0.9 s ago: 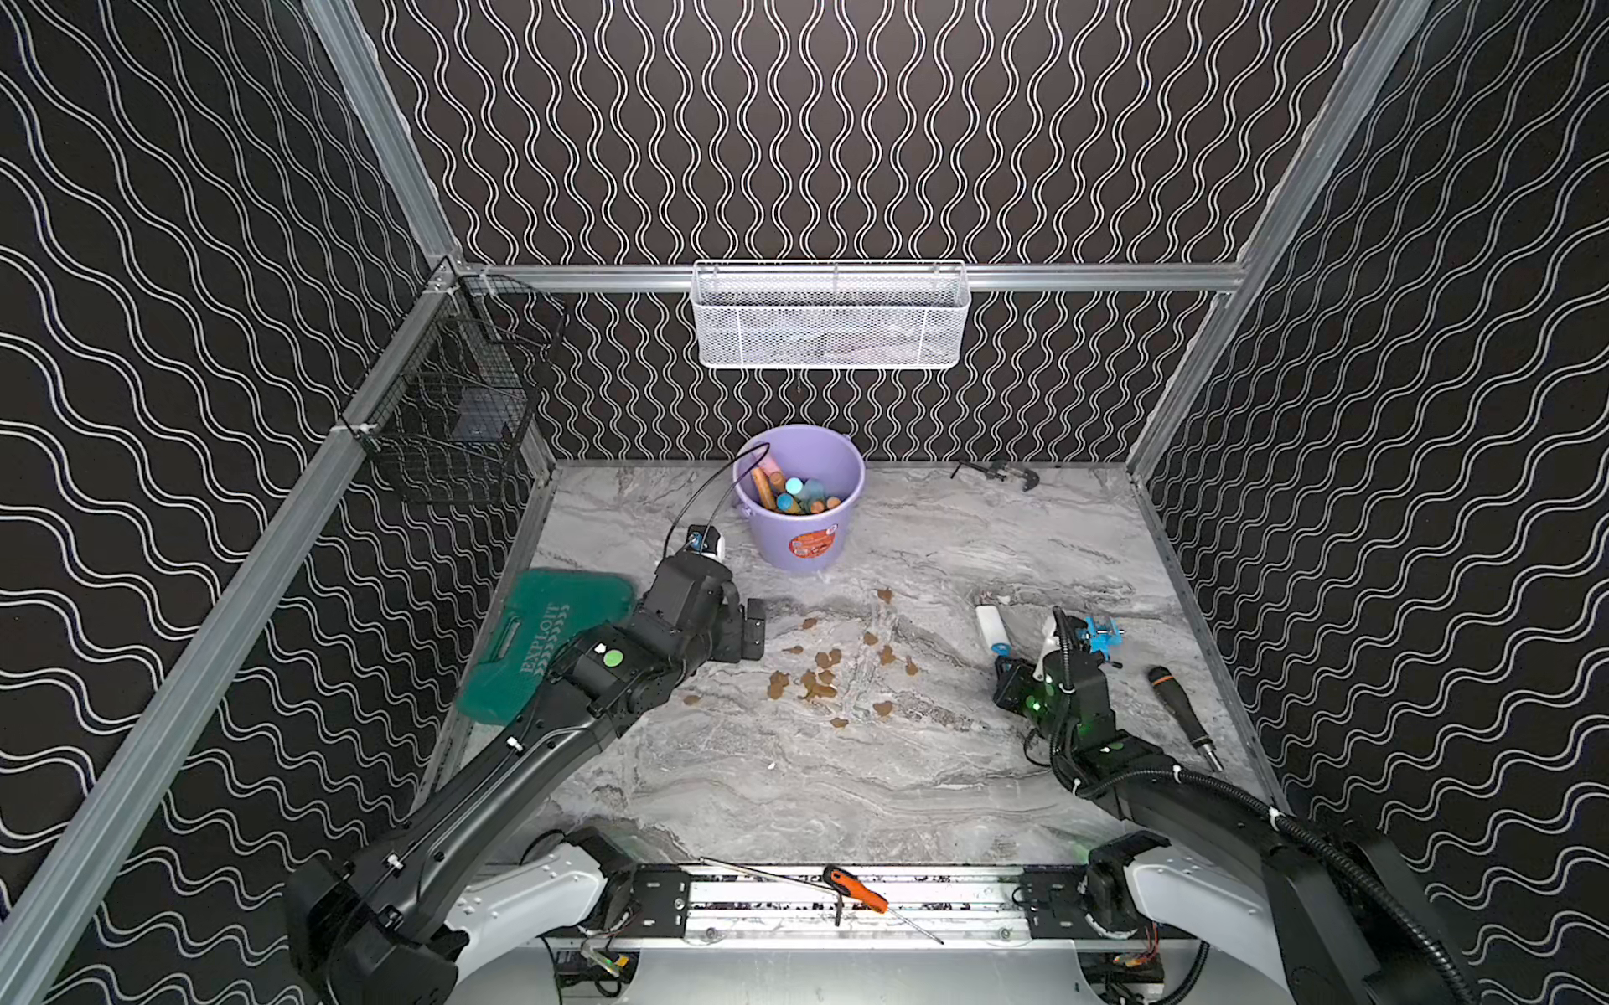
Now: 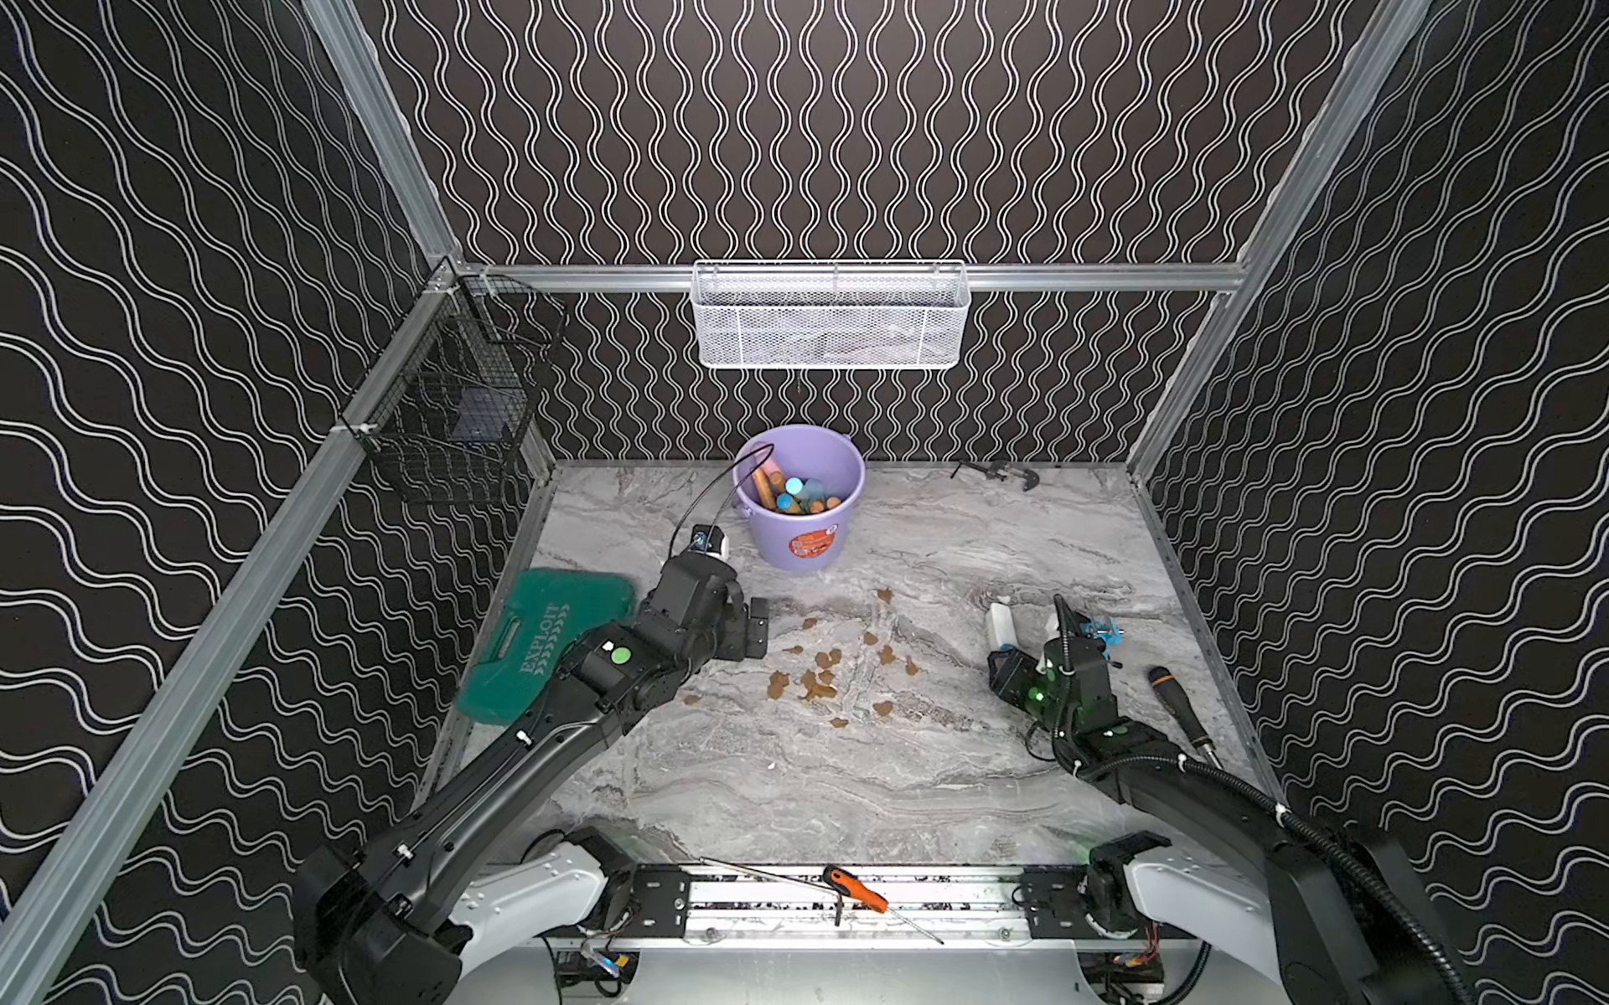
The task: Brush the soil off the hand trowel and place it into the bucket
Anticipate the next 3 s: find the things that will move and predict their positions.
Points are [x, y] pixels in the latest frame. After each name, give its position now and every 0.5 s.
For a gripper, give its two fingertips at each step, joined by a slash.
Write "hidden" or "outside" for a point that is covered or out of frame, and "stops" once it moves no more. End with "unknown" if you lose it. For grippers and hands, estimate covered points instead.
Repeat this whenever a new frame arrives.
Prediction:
robot's left gripper: [693, 604]/[763, 611] [692, 605]/[762, 612] [691, 607]/[760, 613] [635, 608]/[699, 615] [606, 613]/[668, 612] stops
robot's right gripper: [991, 656]/[1017, 671] [976, 657]/[1015, 679] [988, 649]/[1033, 674] [987, 596]/[1045, 612] [989, 599]/[1051, 607] [1049, 623]/[1113, 638] [1047, 597]/[1110, 609]

